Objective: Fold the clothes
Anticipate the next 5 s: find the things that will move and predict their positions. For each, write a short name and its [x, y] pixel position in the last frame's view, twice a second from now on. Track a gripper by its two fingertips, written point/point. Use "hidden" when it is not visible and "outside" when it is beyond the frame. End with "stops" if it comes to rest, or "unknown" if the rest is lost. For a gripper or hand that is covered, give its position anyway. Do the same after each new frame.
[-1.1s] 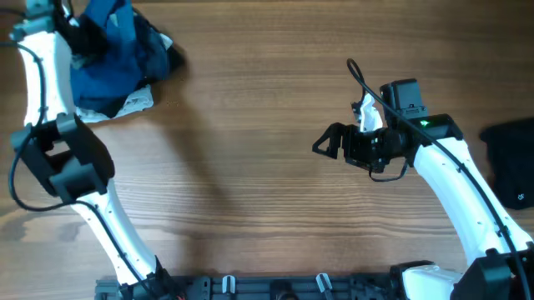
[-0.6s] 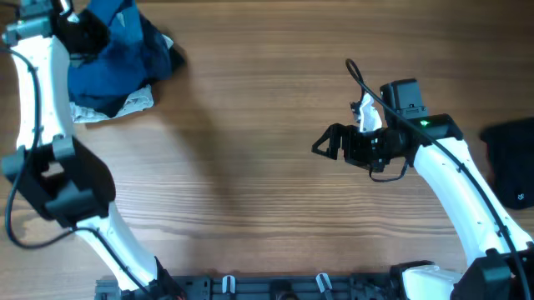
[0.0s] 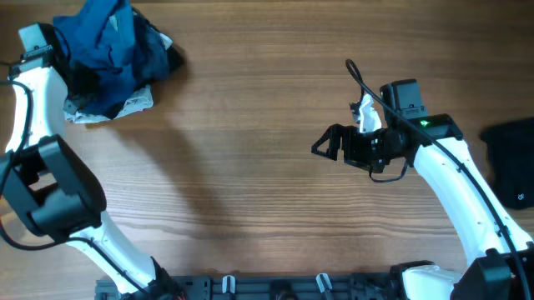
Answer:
robot's left gripper: [85, 96]/[90, 90] [69, 22]/[77, 13] [109, 38]/[118, 28] [58, 14]/outside [109, 136]/[159, 126] [163, 187]/[202, 189] stops
robot's right gripper: [314, 150]/[345, 160] [314, 150]/[344, 160] [314, 153]/[344, 164] [312, 137]/[342, 146] [311, 118]/[340, 124] [345, 107]/[383, 112] [412, 160]/[456, 180] [404, 166]/[440, 191] [413, 168]/[449, 197] [400, 149]/[434, 163] [395, 145]/[435, 145]

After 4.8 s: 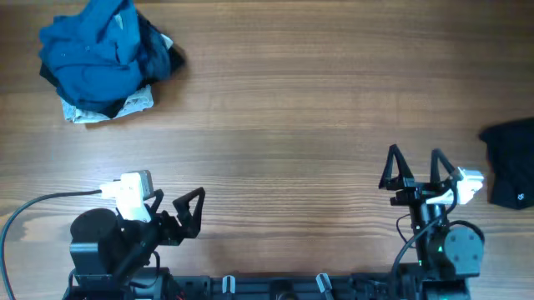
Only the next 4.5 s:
robot's left gripper: [163, 190]/[202, 189] [163, 190]/[202, 189] [163, 190]/[202, 189] [163, 190]/[202, 189] [163, 187]/[203, 188] [161, 158]/[202, 168] [136, 150]/[183, 155] [141, 158]/[186, 161] stops
robot's right gripper: [395, 147]/[433, 150] [394, 146]/[434, 145] [380, 153]/[423, 153] stops

